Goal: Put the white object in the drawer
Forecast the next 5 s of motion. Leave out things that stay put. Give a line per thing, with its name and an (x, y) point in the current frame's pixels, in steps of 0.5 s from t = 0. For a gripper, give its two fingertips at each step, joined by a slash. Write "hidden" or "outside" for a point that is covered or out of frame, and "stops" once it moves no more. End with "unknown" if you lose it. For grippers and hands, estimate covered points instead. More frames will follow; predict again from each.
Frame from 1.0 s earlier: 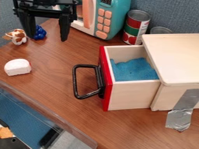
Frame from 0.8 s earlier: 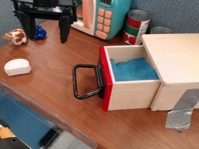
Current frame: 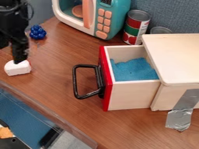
white and red toy sushi: (18, 67) (18, 67) (18, 67) (18, 67) (18, 67) (17, 58) (26, 37) (52, 26) (80, 31) (104, 38) (114, 47)
black robot gripper: (1, 49)/(19, 63) (13, 47)/(14, 60) (15, 49)/(12, 62) (15, 56)/(12, 70) (15, 64)/(12, 77) (13, 61)/(11, 69) (20, 43)/(19, 51) (44, 33)/(48, 40) (70, 37)/(80, 45) (93, 42)/(108, 50) (104, 50)/(119, 58)

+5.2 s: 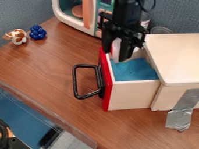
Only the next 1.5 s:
white and red toy sushi: (118, 50) (122, 56) (123, 64) (122, 68)
black robot gripper: (108, 53)/(123, 61) (111, 61)/(127, 68) (101, 56)/(122, 66) (67, 47)/(88, 62)

